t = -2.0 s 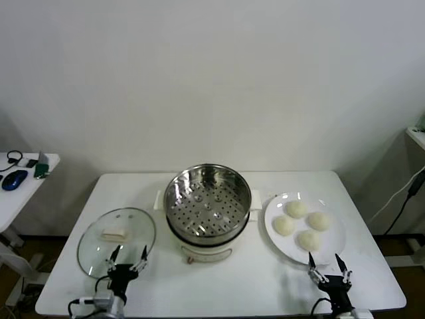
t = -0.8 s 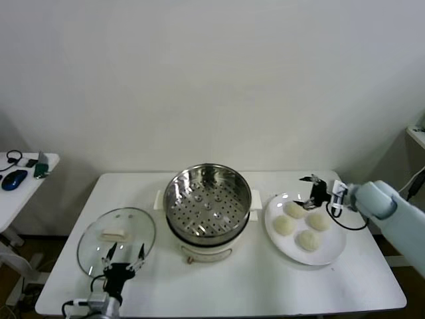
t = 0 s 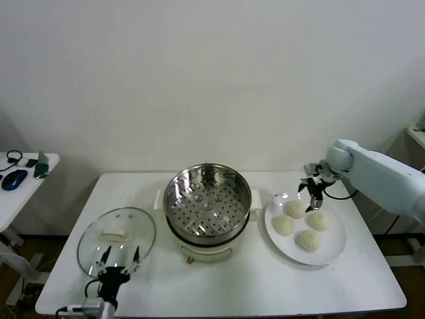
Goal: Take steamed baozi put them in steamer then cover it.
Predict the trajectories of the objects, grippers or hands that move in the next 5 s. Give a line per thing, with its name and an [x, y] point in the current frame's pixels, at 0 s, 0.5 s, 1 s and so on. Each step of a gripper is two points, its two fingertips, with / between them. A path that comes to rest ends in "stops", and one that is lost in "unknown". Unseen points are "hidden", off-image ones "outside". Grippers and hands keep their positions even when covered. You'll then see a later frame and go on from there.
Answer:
white baozi: [296, 209] [294, 209] [291, 207] [279, 160] [226, 163] [212, 185] [207, 190] stops
robot's right gripper: [298, 193]/[306, 213] [295, 198]/[300, 216] [292, 192]/[297, 207] [262, 143]/[274, 158] [213, 165]/[232, 173] [202, 184]/[221, 188] [196, 185]/[219, 189] [211, 165]/[235, 175] [273, 179]/[288, 201] [283, 205]/[292, 228] [281, 212]/[288, 234]

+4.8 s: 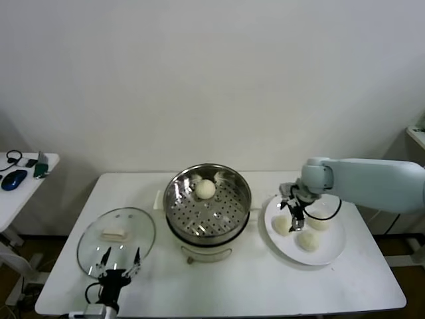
white baozi: [284, 225] [282, 224] [281, 217] [274, 187] [232, 170] [198, 187] [189, 199] [188, 203] stops
robot's left gripper: [111, 247]/[138, 247] [111, 247]/[139, 247] [111, 246]/[139, 247] [113, 244]/[140, 245] [115, 241]/[143, 242] stops
robot's right gripper: [282, 210]/[289, 232] [282, 213]/[288, 234] [281, 211]/[285, 229] [272, 167]/[278, 186] [218, 158]/[225, 179] [192, 183]/[199, 203] [186, 192]/[194, 211] [186, 188]/[194, 210] [243, 170]/[251, 194] [301, 201]/[309, 226] [310, 222]/[317, 247]

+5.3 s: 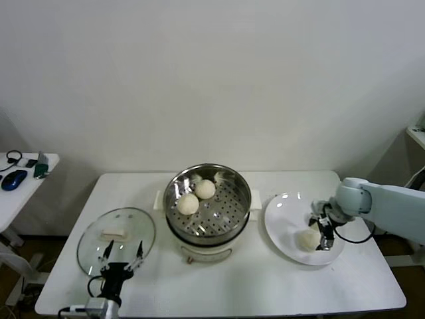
white baozi: [309, 240] [307, 240] [307, 229] [281, 171] [220, 189] [209, 217] [207, 224] stops
robot's right gripper: [310, 226]/[317, 250] [305, 229]/[311, 250] [302, 217]/[309, 237] [267, 160]/[279, 179] [206, 189]/[227, 200] [198, 218]/[221, 224] [196, 221]/[221, 227] [221, 191]/[246, 203] [300, 172]/[316, 194] [327, 197]/[337, 220] [321, 208]/[329, 229]

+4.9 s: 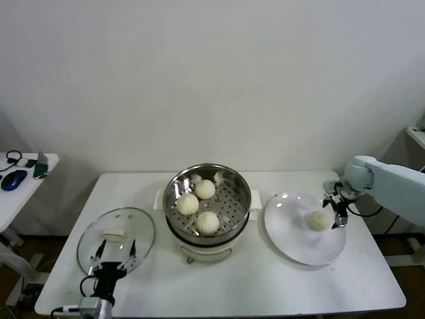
white baozi: [319, 221] [318, 220] [309, 206] [278, 185] [234, 185] [227, 201] stops
robot's left gripper: [106, 239]/[134, 239] [106, 239]/[134, 239] [107, 238]/[135, 239] [108, 234]/[136, 235] [107, 231]/[135, 232] [106, 231]/[135, 232] [105, 230]/[134, 231] [104, 231]/[132, 231] [101, 229]/[129, 230] [100, 226]/[129, 228] [91, 224]/[121, 231]
robot's right gripper: [324, 207]/[332, 229] [317, 209]/[324, 229] [313, 201]/[319, 218] [272, 162]/[280, 181] [229, 180]/[239, 201] [225, 192]/[235, 211] [221, 190]/[231, 212] [215, 163]/[219, 187] [240, 121]/[225, 141] [296, 149]/[274, 160] [319, 208]/[296, 214]

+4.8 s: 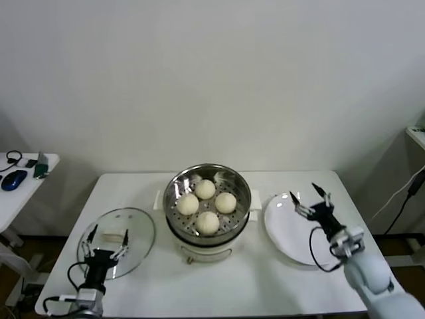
glass lid with white handle: [116, 243] [116, 243] [116, 243] [116, 243] [116, 243] [116, 242] [112, 238] [100, 217] [113, 187] [163, 186] [198, 196]
robot's left gripper: [97, 225]/[127, 229] [83, 223]/[108, 234] [100, 225]/[110, 239] [104, 221]/[110, 236] [108, 219]/[113, 233] [111, 225]/[112, 230] [110, 224]/[111, 226] [87, 200]/[88, 201] [97, 166]/[98, 167] [151, 163]/[152, 165] [192, 172]/[192, 174]
robot's right gripper: [314, 184]/[291, 192] [322, 231]/[297, 235] [326, 246]/[300, 250] [327, 252]/[301, 255] [324, 254]/[298, 257] [322, 257]/[296, 260] [319, 254]/[293, 258] [321, 251]/[295, 254] [320, 249]/[294, 253] [319, 244]/[293, 247] [318, 239]/[292, 243]

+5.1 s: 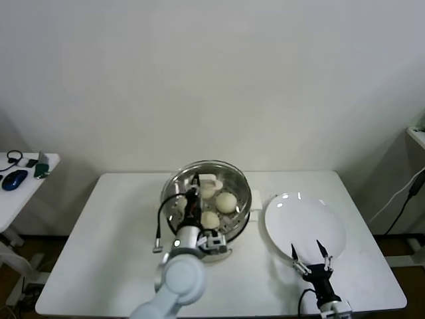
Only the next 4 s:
robot's left gripper: [197, 173]/[197, 175] [207, 176]/[208, 178] [205, 178]/[205, 180] [203, 178]/[203, 180] [202, 179]/[203, 181] [203, 174]/[206, 188] [192, 170]/[206, 191] [136, 181]/[164, 193] [116, 221]/[144, 225]
robot's right gripper: [317, 239]/[292, 242] [319, 239]/[293, 242] [319, 241]/[294, 244] [318, 242]/[293, 246] [317, 242]/[292, 246] [315, 242]/[289, 246] [317, 240]/[291, 243] [321, 235]/[295, 237] [324, 236]/[298, 236]

